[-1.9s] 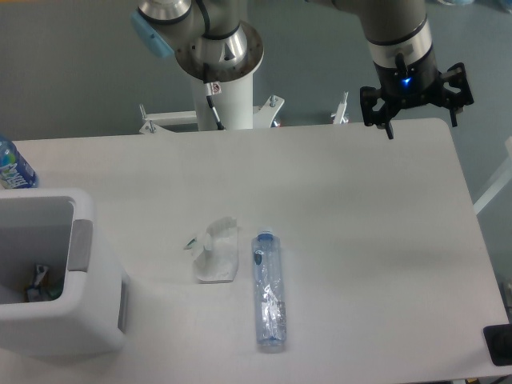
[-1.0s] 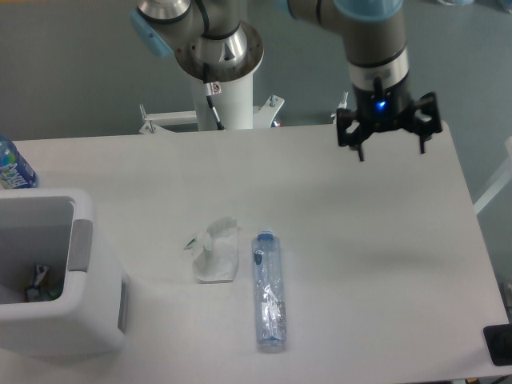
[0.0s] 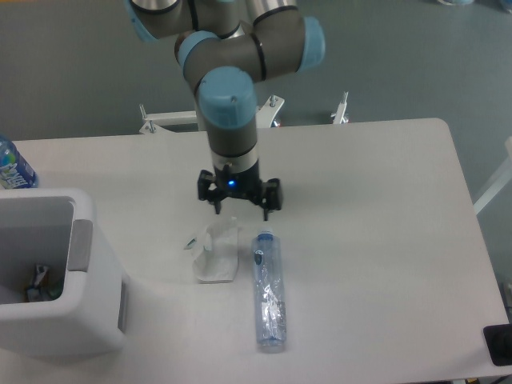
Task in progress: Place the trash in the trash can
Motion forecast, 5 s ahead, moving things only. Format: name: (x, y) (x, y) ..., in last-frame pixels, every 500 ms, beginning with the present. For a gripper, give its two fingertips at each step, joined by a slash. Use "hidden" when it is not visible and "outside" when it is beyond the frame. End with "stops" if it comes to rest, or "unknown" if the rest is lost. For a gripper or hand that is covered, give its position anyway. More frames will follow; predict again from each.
crumpled white plastic wrapper: (216, 251) (216, 251) (216, 251) (218, 251) (219, 260) (228, 277) (204, 267) (107, 243) (31, 237) (37, 271) (38, 275)
gripper: (266, 215)/(222, 209) (227, 234)/(185, 224) (223, 246)/(185, 239) (205, 248)/(205, 248) (206, 252)/(206, 252) (214, 257)/(214, 257) (222, 243)/(222, 243) (74, 206)/(74, 206) outside (31, 204)/outside (282, 231)/(222, 243)

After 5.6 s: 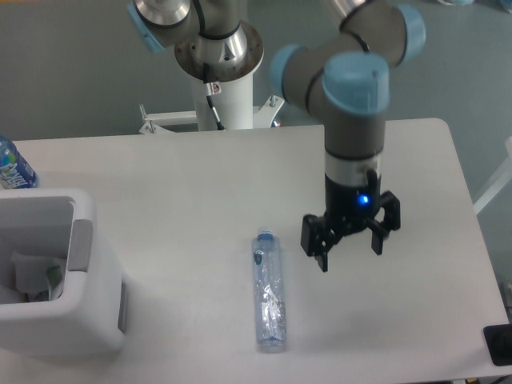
clear empty plastic bottle: (269, 290) (269, 290) (269, 290) (269, 290) (269, 290) (269, 290) (269, 289) (272, 289) (280, 290) (294, 296) (262, 292)
gripper: (374, 246)/(324, 261) (367, 281)/(321, 294) (330, 310)/(284, 319) (300, 325)/(254, 327) (293, 330)/(249, 332) (288, 331)/(253, 332) (284, 331)/(257, 332) (287, 332)/(259, 333) (298, 328)/(270, 329) (328, 342)/(297, 350) (304, 337)/(268, 348)

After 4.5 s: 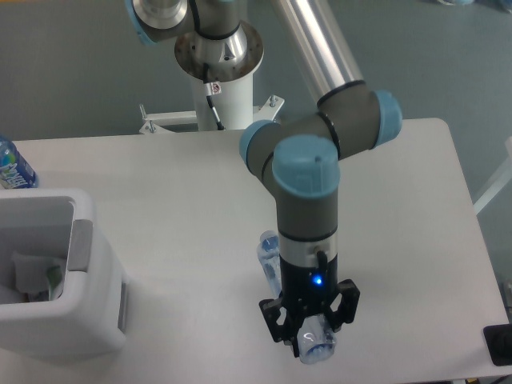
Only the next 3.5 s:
clear empty plastic bottle: (294, 296) (262, 292) (187, 266) (101, 254) (49, 263) (17, 280) (27, 274) (36, 275)
gripper: (328, 342)/(297, 350) (304, 337)/(268, 348) (226, 305)/(177, 312) (127, 286)/(70, 287) (45, 312)/outside (8, 325)/outside (29, 319)/outside (234, 303)/(159, 316)

